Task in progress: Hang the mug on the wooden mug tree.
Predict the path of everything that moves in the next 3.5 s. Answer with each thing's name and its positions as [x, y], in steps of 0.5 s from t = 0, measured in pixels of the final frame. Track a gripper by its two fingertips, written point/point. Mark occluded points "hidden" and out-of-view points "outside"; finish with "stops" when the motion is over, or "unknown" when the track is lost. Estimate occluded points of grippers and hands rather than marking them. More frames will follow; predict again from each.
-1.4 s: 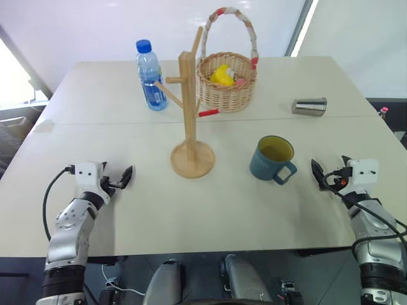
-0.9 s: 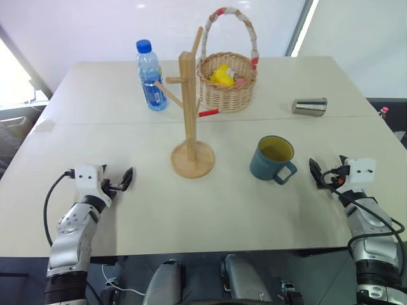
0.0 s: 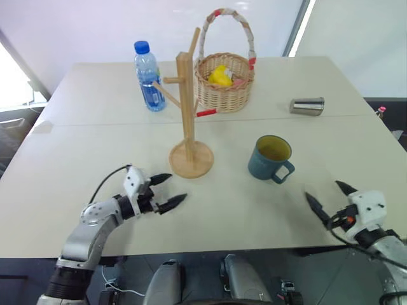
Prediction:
teal mug with yellow-green interior: [272, 159] [273, 159] [275, 159] [266, 166] [242, 154] [219, 142] [211, 133] [207, 138]
left gripper: [172, 175]/[187, 194] [191, 178]/[205, 203] [205, 181]/[217, 209] [205, 176]/[218, 205] [190, 163]/[205, 190] [176, 149]/[192, 174] [167, 143]/[185, 167] [165, 140]/[183, 164]
right gripper: [305, 192]/[335, 181] [290, 184]/[311, 176] [288, 176]/[300, 172] [279, 167]/[286, 164] [256, 142]/[261, 137] [233, 118]/[237, 111] [222, 111]/[225, 105] [212, 117]/[219, 99]

